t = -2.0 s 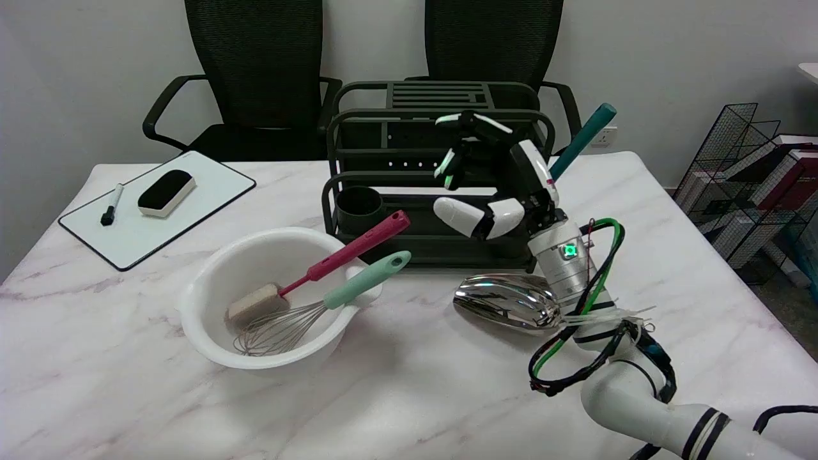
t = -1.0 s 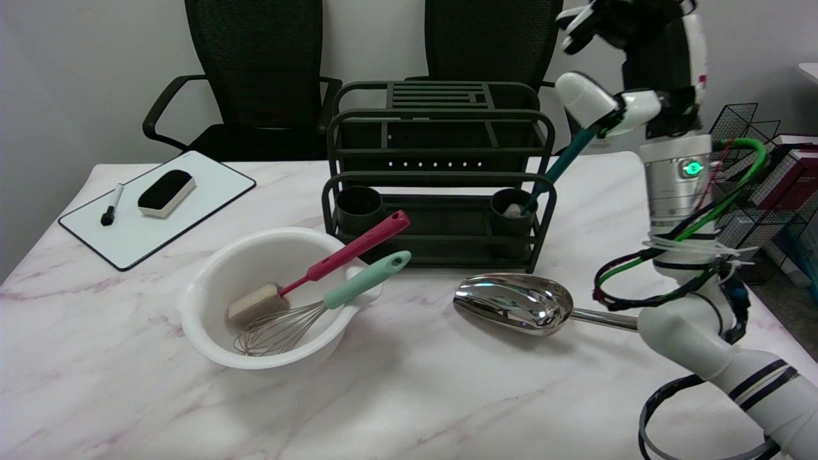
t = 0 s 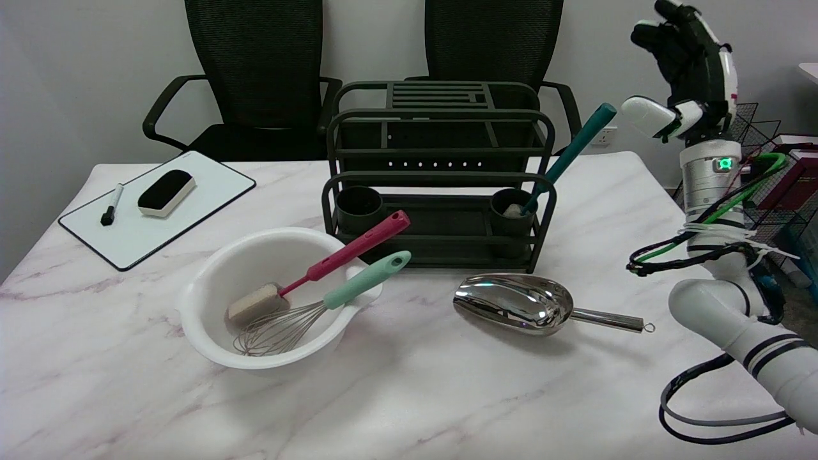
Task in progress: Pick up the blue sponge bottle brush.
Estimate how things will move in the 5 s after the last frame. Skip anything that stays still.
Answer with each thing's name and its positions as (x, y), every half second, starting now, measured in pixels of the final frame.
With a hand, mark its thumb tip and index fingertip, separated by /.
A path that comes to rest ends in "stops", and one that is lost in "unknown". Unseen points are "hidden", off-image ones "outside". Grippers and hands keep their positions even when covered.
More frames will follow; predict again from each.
five-fingered robot hand: (625, 105)/(658, 5) (618, 118)/(643, 41) (611, 130)/(628, 77) (611, 135)/(617, 84) (605, 138)/(606, 85) (595, 140)/(594, 83) (584, 142)/(583, 80) (580, 141)/(579, 79) (579, 138)/(579, 79) (578, 135)/(579, 79) (585, 125)/(589, 74)

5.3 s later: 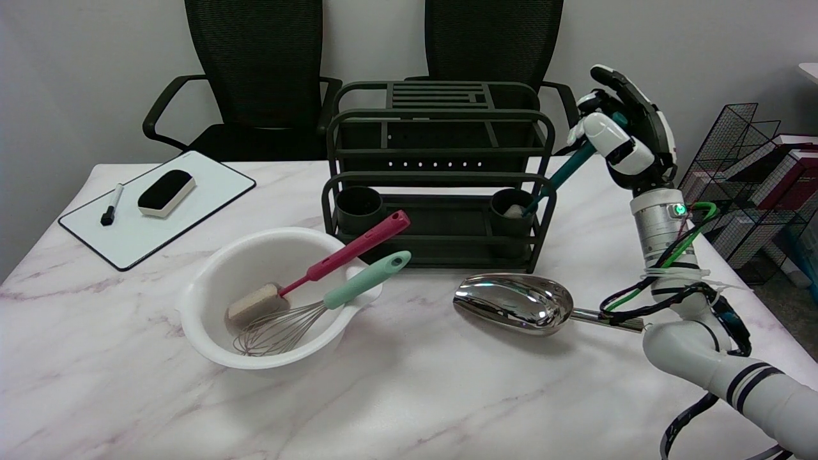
blue sponge bottle brush: (561, 175) (560, 174) (560, 174) (557, 172) (554, 171) (552, 171) (548, 172) (546, 172) (545, 170) (544, 164) (549, 154)
five-fingered robot hand: (589, 119)/(594, 70) (590, 118)/(591, 74) (581, 118)/(579, 73) (573, 116)/(569, 72) (566, 111)/(557, 101) (566, 103)/(559, 129) (564, 97)/(566, 140) (564, 94)/(571, 144) (565, 88)/(570, 139) (567, 73)/(576, 126) (577, 54)/(586, 109)

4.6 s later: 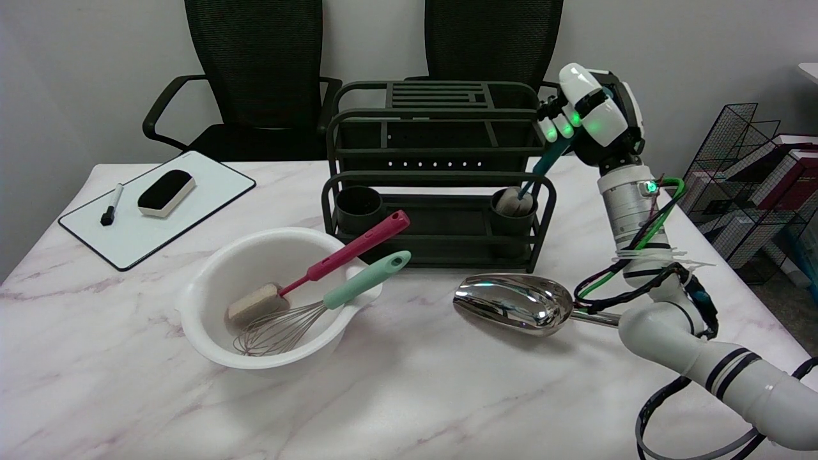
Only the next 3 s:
blue sponge bottle brush: (544, 162) (550, 152) (570, 132) (590, 117) (607, 119) (624, 121) (634, 123)
five-fingered robot hand: (567, 69)/(578, 123) (579, 50)/(588, 106) (605, 22)/(615, 82) (631, 0)/(641, 63) (653, 0)/(661, 65) (674, 0)/(681, 68) (688, 0)/(693, 69)

